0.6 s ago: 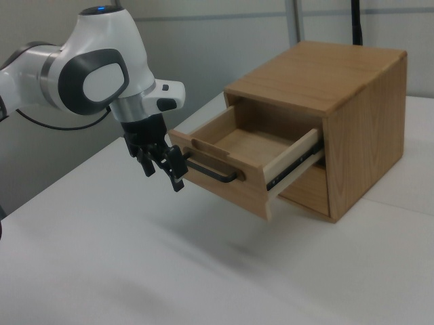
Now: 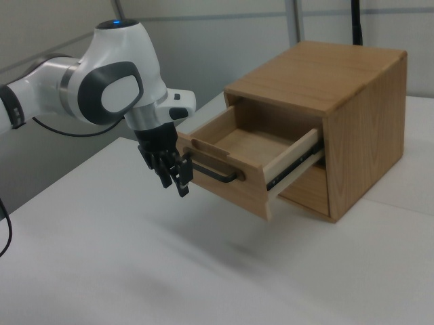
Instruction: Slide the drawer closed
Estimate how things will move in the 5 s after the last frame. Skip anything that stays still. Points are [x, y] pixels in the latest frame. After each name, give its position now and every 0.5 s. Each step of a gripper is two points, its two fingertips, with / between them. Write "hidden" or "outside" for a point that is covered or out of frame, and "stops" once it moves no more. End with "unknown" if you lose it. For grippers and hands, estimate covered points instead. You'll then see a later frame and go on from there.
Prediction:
wooden drawer with black handle: [243, 160] [243, 160] [243, 160] [251, 155] [262, 148] [272, 141] [279, 134] stops
gripper: [186, 194]/[170, 186] [186, 199]/[186, 198] [200, 202]/[200, 202] [213, 198]/[212, 198] [234, 178]/[234, 178] [249, 149]/[249, 149] [272, 139]/[272, 139] [275, 145]/[275, 145] [248, 189]/[248, 189] [198, 191]/[198, 191] [175, 203]/[173, 202]

